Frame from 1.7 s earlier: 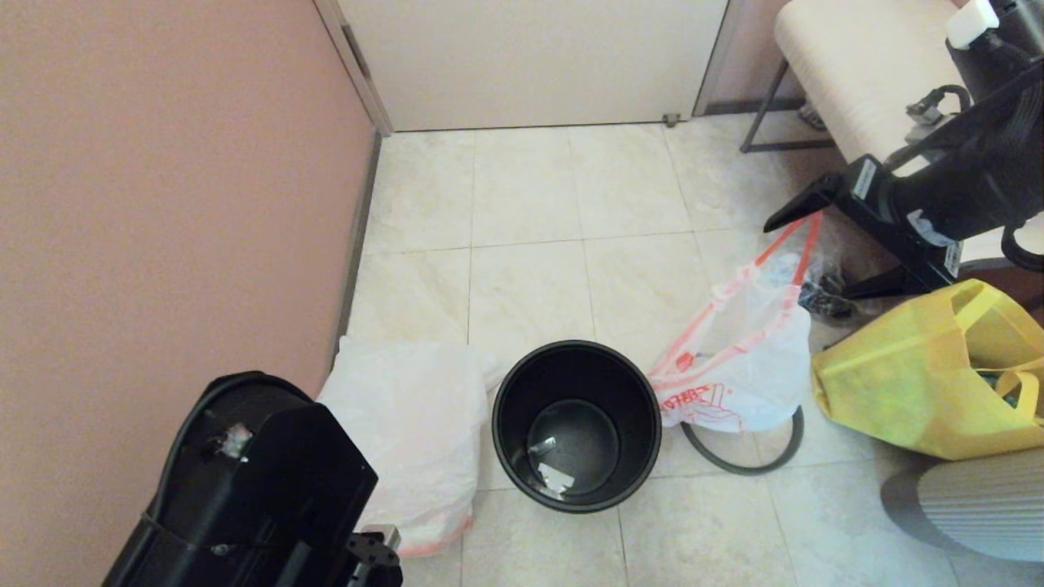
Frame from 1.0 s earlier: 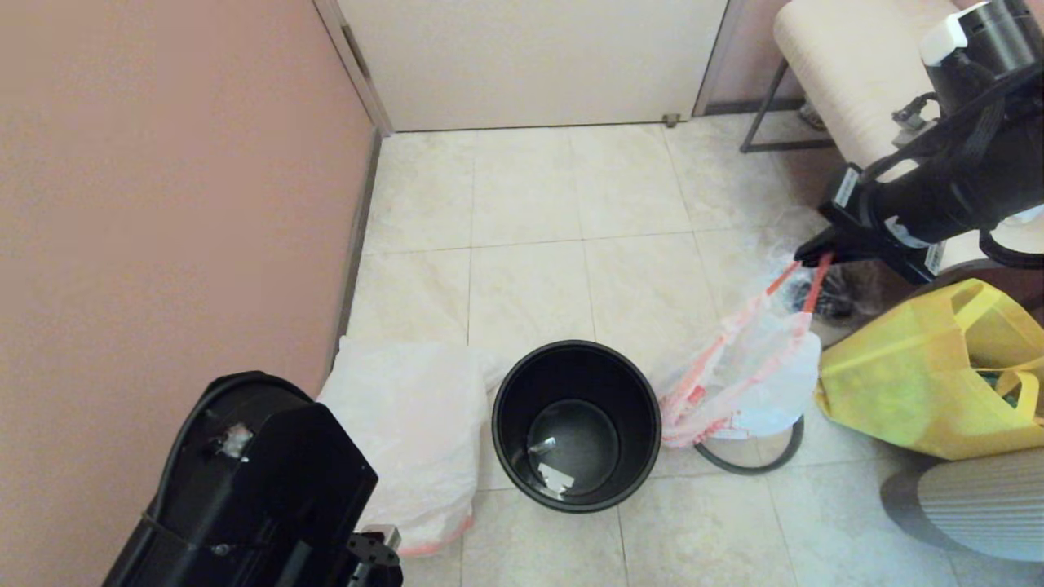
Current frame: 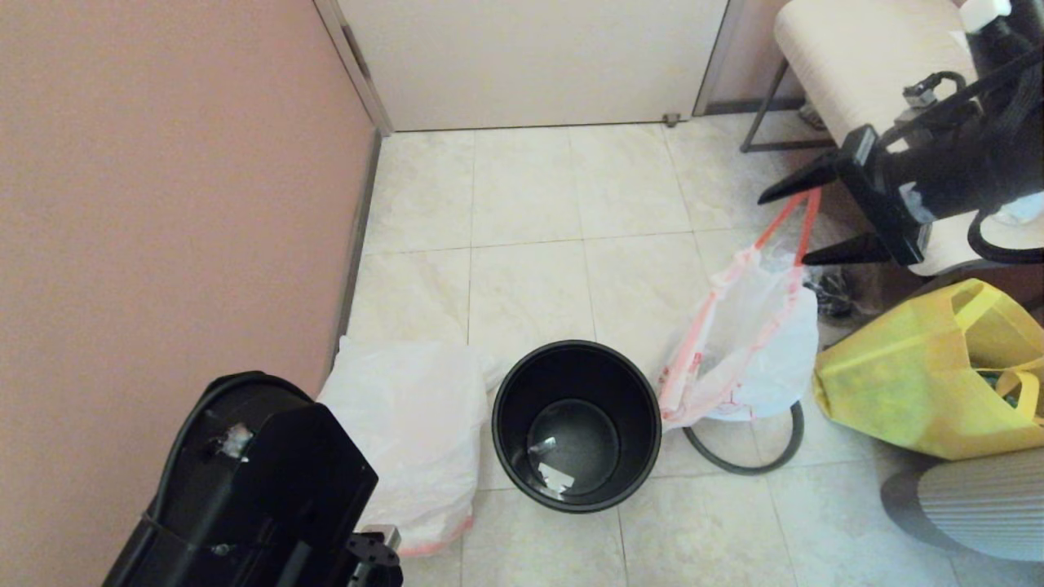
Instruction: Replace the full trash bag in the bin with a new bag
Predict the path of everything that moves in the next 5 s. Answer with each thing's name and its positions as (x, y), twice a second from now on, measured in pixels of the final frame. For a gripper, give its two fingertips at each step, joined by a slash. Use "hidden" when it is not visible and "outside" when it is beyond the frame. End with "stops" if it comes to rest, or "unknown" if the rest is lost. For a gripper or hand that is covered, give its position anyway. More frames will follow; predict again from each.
filled white drawstring trash bag: (744, 346) (698, 332) (756, 246) (785, 244) (773, 268) (765, 260) (765, 249) (770, 249) (776, 248) (783, 237) (720, 303)
robot's left gripper: outside outside outside (416, 579)/(418, 579) (503, 395)/(505, 395) (575, 270)/(606, 276) (640, 198)/(692, 203) (676, 254)/(731, 273) (698, 280)/(737, 296) (717, 259)/(718, 259) (684, 275)/(685, 275)
robot's right gripper: (767, 193)/(810, 250) (736, 165)/(752, 247) outside/(778, 76) outside/(811, 83) outside/(811, 97) outside/(800, 108) outside/(799, 109) outside/(800, 102) outside/(810, 93) outside/(825, 88) outside/(870, 65)

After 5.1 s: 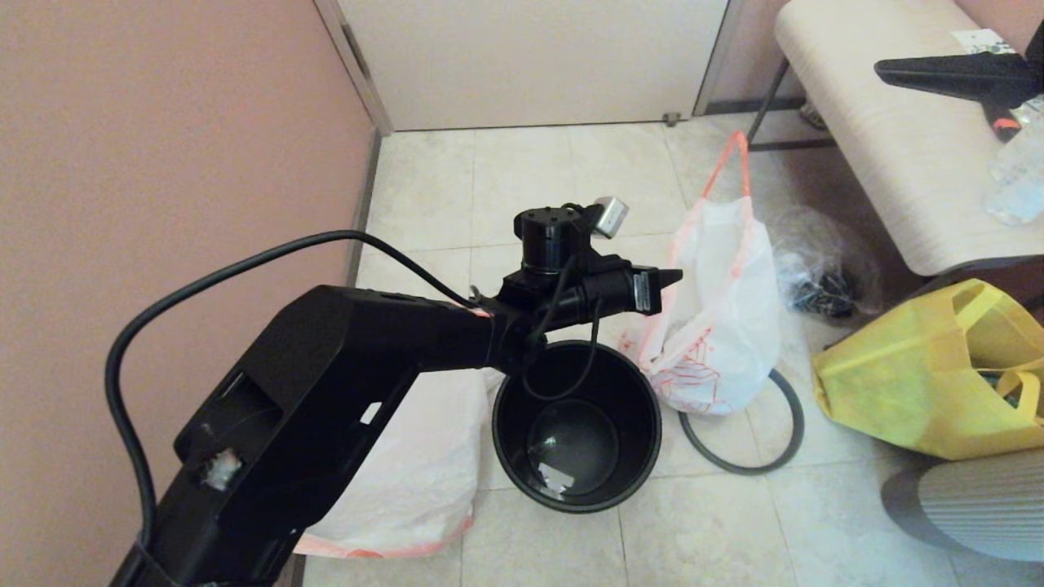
filled white drawstring trash bag: (711, 313) (714, 334) (716, 357) (719, 392) (721, 418) stops
robot's left gripper: (681, 276)/(682, 276) (665, 272)/(666, 272) (581, 287)/(582, 287) (447, 416)/(449, 416) (340, 510)/(341, 510) (211, 569)/(213, 569) outside outside outside outside outside
robot's right gripper: outside/(880, 58) outside/(961, 49) (949, 42)/(946, 184) (965, 235)/(967, 237) outside outside outside outside outside stops

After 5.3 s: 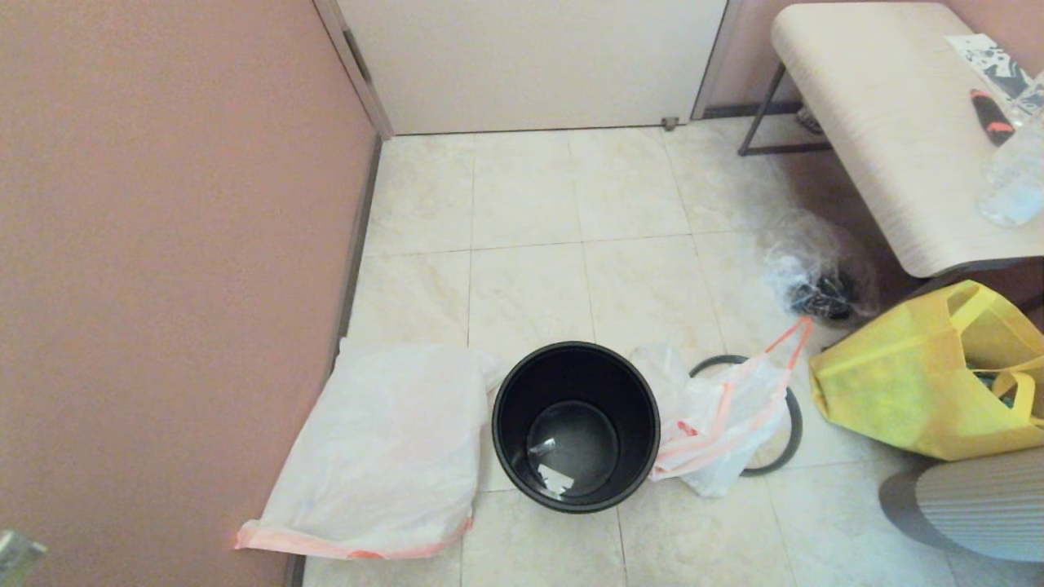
robot's left gripper: outside outside outside (330, 571)/(331, 570) (401, 473)/(402, 473) (416, 438)/(420, 438) (415, 427)/(453, 428) (428, 407)/(476, 407) (435, 404)/(484, 408) (435, 404)/(485, 414) (428, 409)/(477, 418)

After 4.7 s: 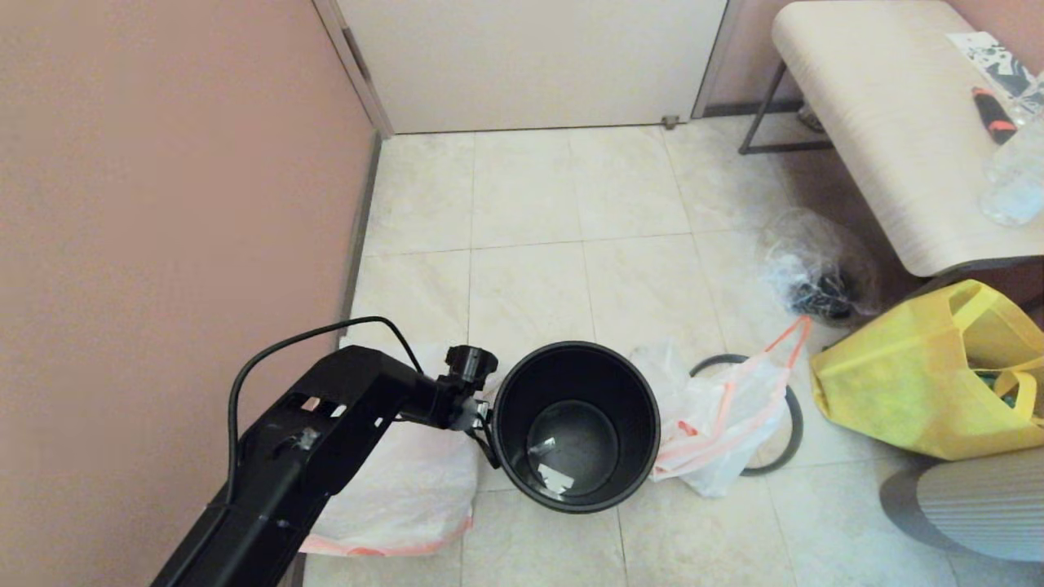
empty white drawstring trash bag: (380, 452) (380, 453) (378, 461) (377, 468) (378, 466) (370, 462) (370, 475) (430, 483) (496, 479) (523, 465) (528, 459)
robot's left gripper: (432, 406)/(482, 416) (424, 409)/(474, 419) (429, 413)/(446, 416) (416, 438)/(417, 438) (362, 446)/(364, 446) (313, 459)/(315, 459) (298, 511)/(300, 511) (375, 496)/(376, 497) (527, 443)/(528, 443) (592, 431)/(593, 431) (556, 417)/(556, 418)

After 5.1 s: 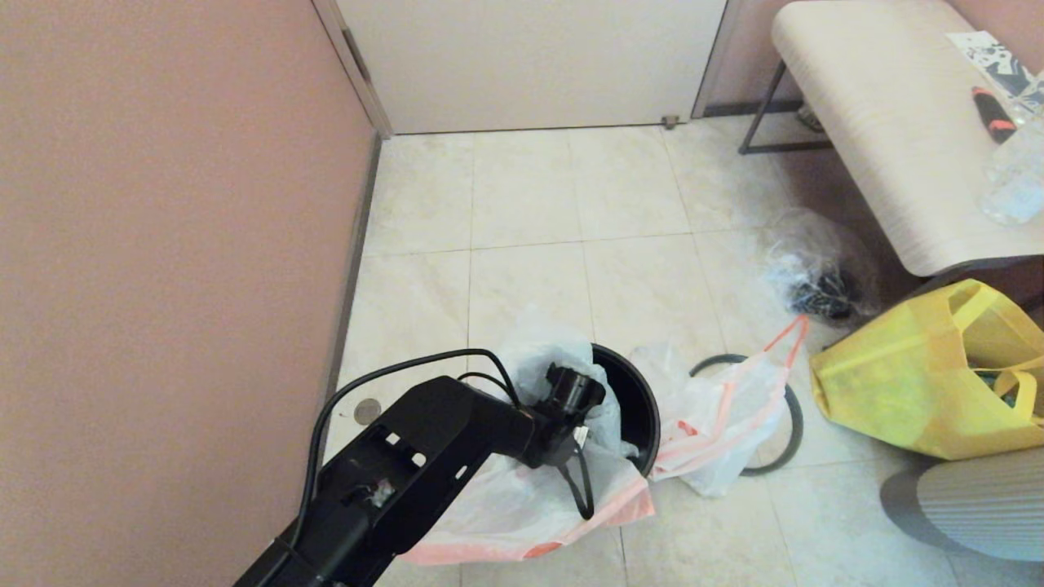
empty white drawstring trash bag: (528, 460) (533, 464) (535, 463) (535, 463) (535, 463) (535, 463) (535, 463) (534, 460) (597, 429) (604, 440) (587, 461)
black round trash bin: (576, 426) (576, 426) (576, 426) (576, 426) (576, 426) (576, 426) (576, 426) (576, 424) (595, 373) (600, 379) (571, 409)
robot's left gripper: (553, 424)/(553, 424) (553, 433)/(569, 441) (550, 443)/(595, 460) (514, 404)/(576, 418) (482, 346)/(547, 349) (487, 341)/(546, 339) (498, 365)/(556, 365) (512, 362)/(540, 361) (522, 353)/(528, 353) (527, 366)/(534, 366) (487, 419)/(493, 419)

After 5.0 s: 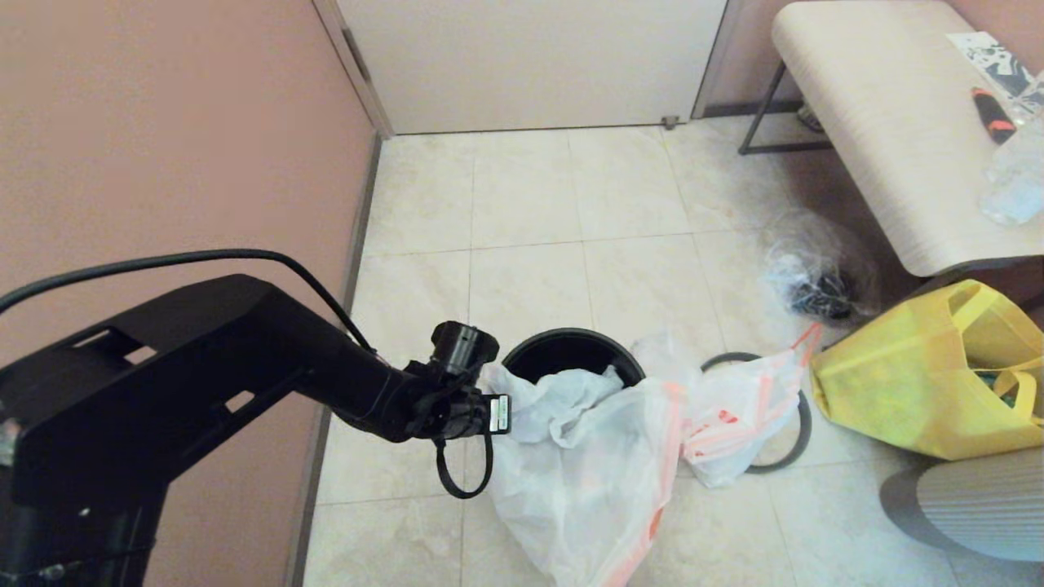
empty white drawstring trash bag: (587, 461) (592, 453) (596, 448) (597, 449) (597, 449) (597, 447) (599, 444) (600, 447) (582, 450) (600, 445) (600, 447)
black round trash bin: (571, 409) (572, 398) (572, 393) (577, 394) (581, 396) (581, 396) (581, 396) (580, 396) (561, 393) (569, 388) (569, 388)
robot's left gripper: (487, 419)/(493, 419) (469, 417)/(500, 416) (468, 411)/(507, 411) (491, 406)/(492, 406) (489, 407)/(490, 407) (489, 408)/(490, 408) (552, 390)/(553, 390) (577, 380)/(578, 380) (541, 392)/(542, 392) (542, 393)/(550, 395) (528, 396)/(565, 408)

